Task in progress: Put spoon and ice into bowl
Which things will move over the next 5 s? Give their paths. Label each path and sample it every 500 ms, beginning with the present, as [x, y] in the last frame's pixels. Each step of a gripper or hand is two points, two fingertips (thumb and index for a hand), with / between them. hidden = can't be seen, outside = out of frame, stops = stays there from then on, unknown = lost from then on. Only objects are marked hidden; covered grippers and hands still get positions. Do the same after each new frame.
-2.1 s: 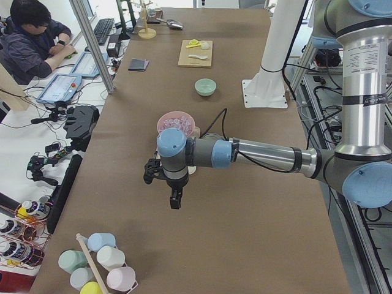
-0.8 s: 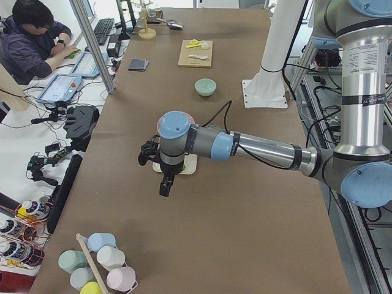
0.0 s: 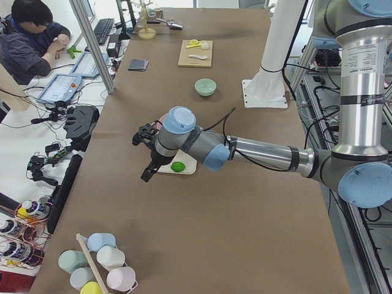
clear ice cube: hidden hidden hidden [169, 128] [169, 128] [169, 128] [169, 128] [172, 120] [177, 108] [185, 99] [198, 93]
hand on the left: [61, 40]/[66, 43] [61, 41]/[66, 44] [61, 42]/[66, 45] [60, 42]/[65, 44] [60, 43]/[65, 44] [60, 43]/[65, 45] [60, 43]/[65, 45] [60, 43]/[65, 45] [60, 43]/[65, 45] [55, 39]/[59, 39] [41, 28]/[45, 24]
hand on the right: [57, 49]/[57, 56] [57, 47]/[57, 54] [57, 46]/[55, 53] [55, 46]/[48, 53] stops
robot's left gripper: [146, 179]/[160, 163] [144, 154]/[158, 140] [159, 134]/[171, 122] [169, 127]/[181, 117] [169, 128]/[180, 119] [171, 131]/[182, 123] [173, 130]/[180, 125] [174, 126]/[179, 123] [176, 108]/[179, 104] [189, 89]/[191, 84] [202, 83]/[204, 79]
robot's right gripper: outside [190, 2]/outside [187, 12]/[187, 7] [187, 19]/[187, 14] stops

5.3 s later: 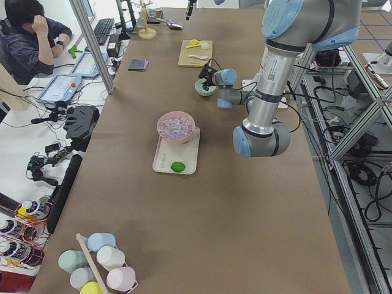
robot's left gripper: [203, 83]/[205, 79] [201, 82]/[207, 69] [186, 84]/[193, 71] [157, 117]/[167, 103] [144, 170]/[155, 153] [144, 181]/[157, 164] stops
robot's right gripper: [188, 21]/[188, 16] [187, 22]/[187, 16] [187, 27]/[187, 22] [188, 38]/[190, 32] [193, 53]/[195, 46] [192, 62]/[194, 56] [193, 59]/[194, 56] stops

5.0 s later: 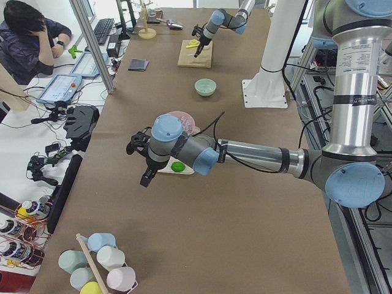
white spoon: [198, 55] [199, 65] [199, 75] [200, 81] [199, 83] stops
robot's left gripper: [146, 183]/[158, 166] [147, 184]/[159, 166] [149, 185]/[160, 167] [150, 186]/[161, 168] [150, 186]/[161, 168] [151, 187]/[162, 169] [162, 206]/[169, 186] [175, 206]/[179, 185] [179, 204]/[183, 184] stops
robot's right gripper: [195, 58]/[196, 57] [195, 61]/[196, 60] [194, 72]/[196, 71] [195, 80]/[197, 80] [192, 80]/[200, 75] [186, 65]/[193, 58] [182, 48]/[186, 39] [182, 35]/[182, 27] [186, 20]/[185, 13] [197, 9]/[195, 3] [204, 9]/[203, 3]

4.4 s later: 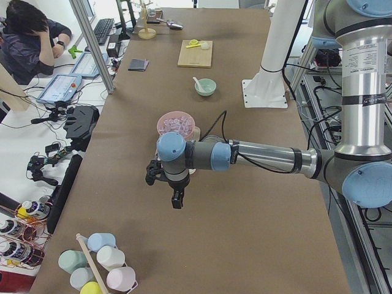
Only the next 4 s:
hand on the left: [37, 31]/[40, 24] [37, 31]/[40, 25] [37, 32]/[37, 27] [37, 32]/[34, 29] stops
robot's right gripper: [195, 10]/[193, 4] [204, 8]/[203, 3] stops

